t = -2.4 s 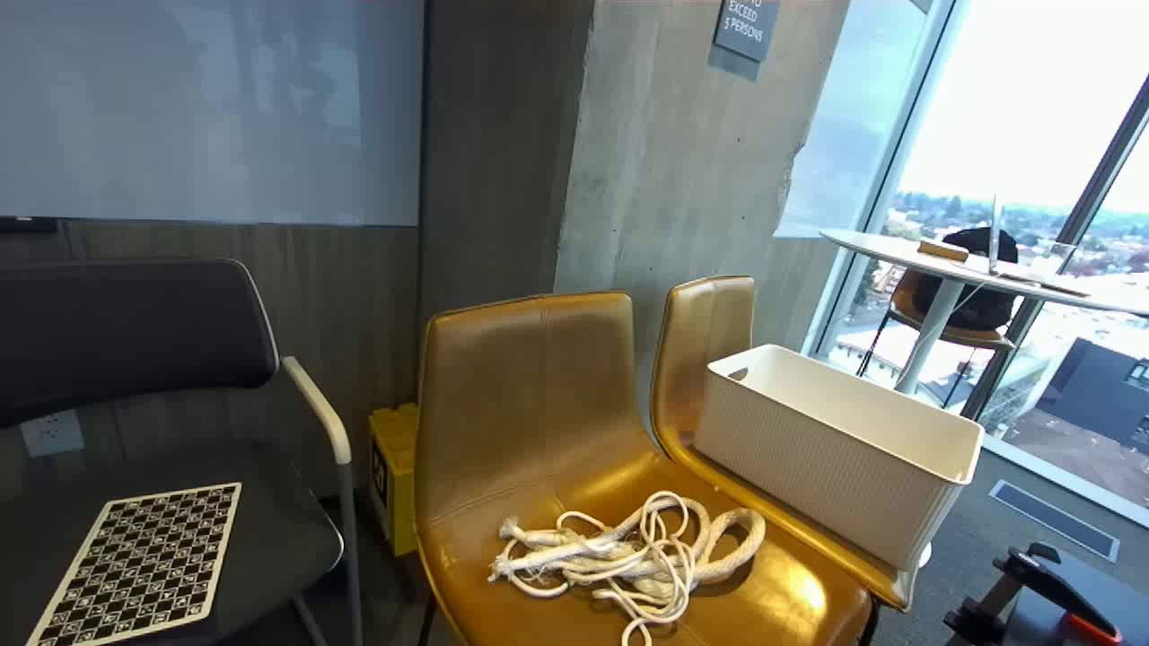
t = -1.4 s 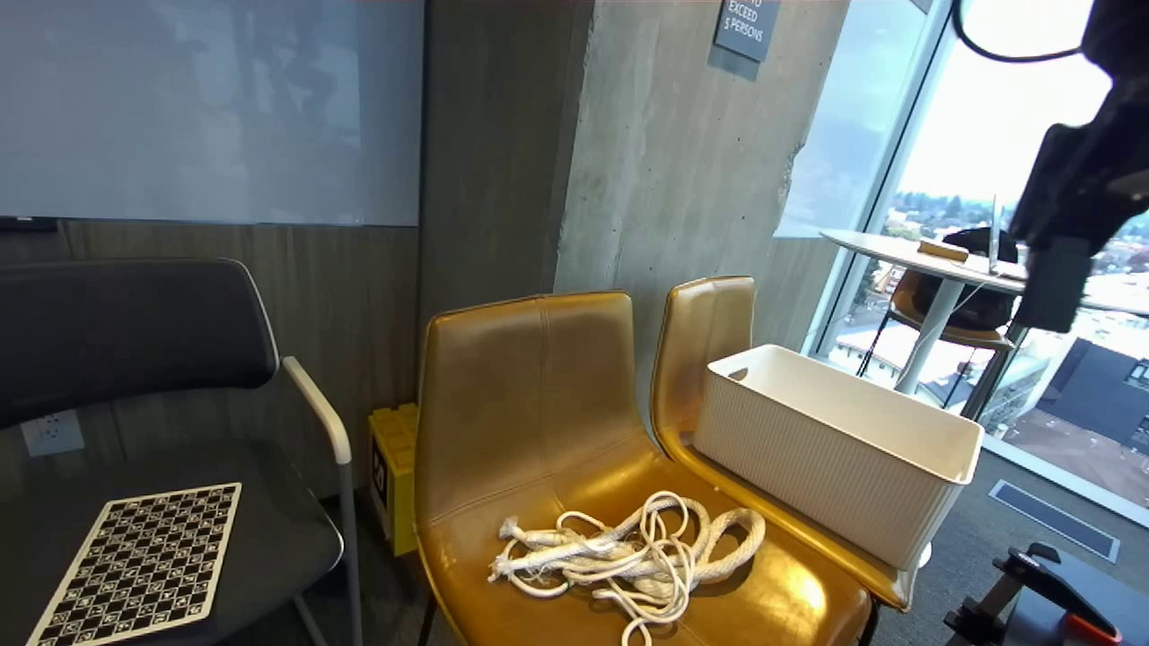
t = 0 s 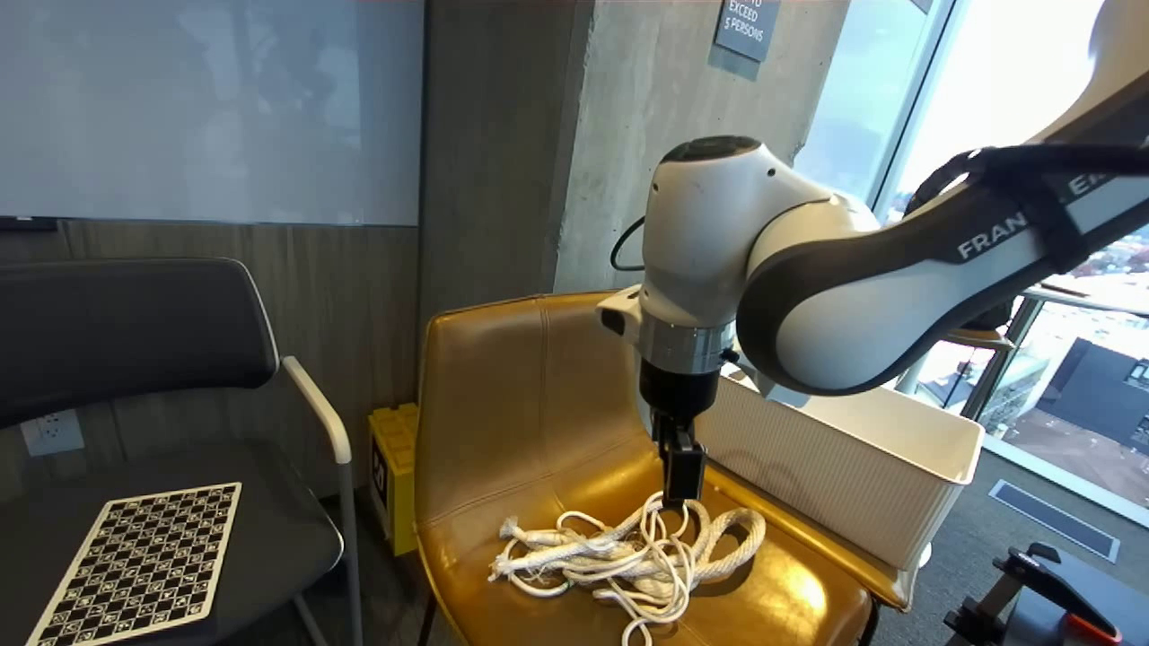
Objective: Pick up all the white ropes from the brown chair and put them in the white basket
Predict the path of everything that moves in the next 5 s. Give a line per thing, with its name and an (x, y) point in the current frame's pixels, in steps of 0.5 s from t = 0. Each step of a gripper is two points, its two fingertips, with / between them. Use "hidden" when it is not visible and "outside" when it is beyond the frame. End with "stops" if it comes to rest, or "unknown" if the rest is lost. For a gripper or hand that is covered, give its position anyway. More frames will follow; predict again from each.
bundle of white ropes: (632, 558) (632, 558) (632, 558) (632, 558) (635, 560) (624, 525) (652, 412) (730, 261) (853, 154) (977, 138) (980, 153)
gripper: (660, 440)/(671, 500) (659, 485)/(669, 545) (653, 524)/(661, 585) (658, 549)/(663, 603) (662, 562)/(663, 583) (652, 512)/(652, 521) (664, 382)/(662, 390) (736, 216)/(733, 217) (861, 86)/(859, 82) (994, 65)/(996, 56) (989, 98)/(991, 89)

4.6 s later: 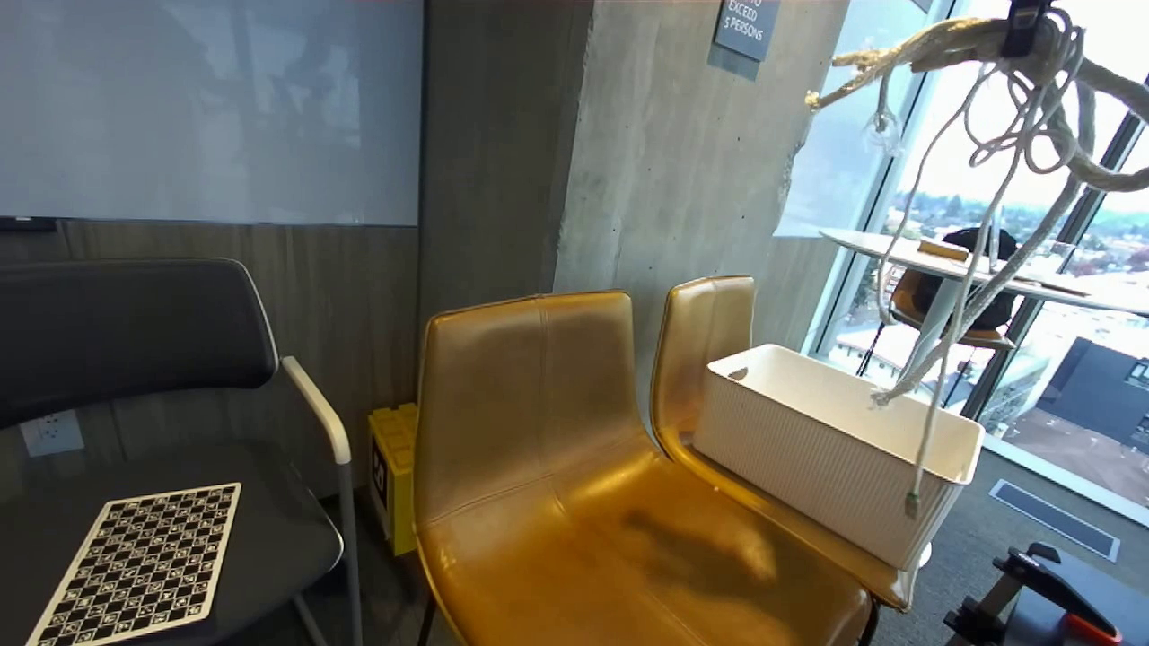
bundle of white ropes: (1000, 144) (972, 155) (901, 161) (890, 182) (894, 194) (916, 164) (920, 151) (920, 144) (917, 141) (912, 135) (914, 144)
gripper: (1011, 69)/(1013, 59) (971, 103)/(972, 95) (914, 121)/(913, 117) (904, 144)/(903, 141) (908, 163)/(907, 161) (937, 123)/(936, 121) (943, 109)/(942, 107) (942, 105)/(942, 103) (939, 102)/(938, 100) (934, 97)/(933, 95) (935, 90)/(934, 88)

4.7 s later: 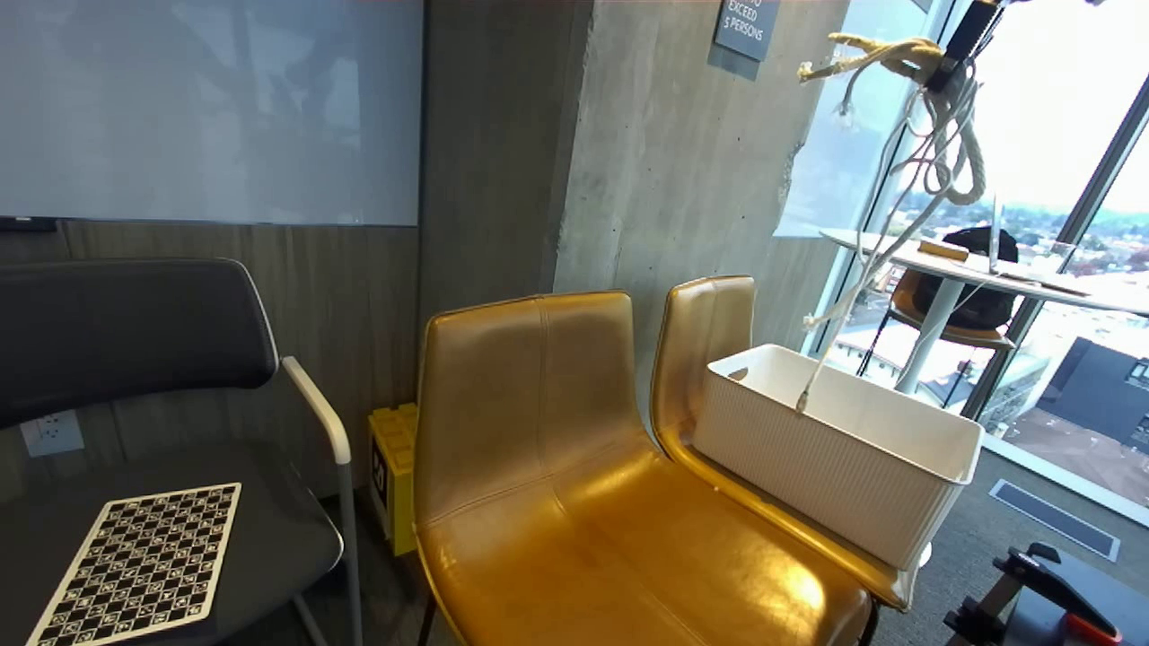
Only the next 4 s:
bundle of white ropes: (910, 133) (916, 150) (921, 168) (924, 187) (921, 211) (919, 235) hidden hidden hidden
gripper: (933, 95)/(932, 92) (934, 88)/(933, 85) (933, 97)/(933, 95) (944, 138)/(944, 136) (944, 150)/(945, 146) (928, 189)/(929, 186) (913, 207)/(914, 201) (912, 207)/(914, 192) (910, 204)/(915, 185)

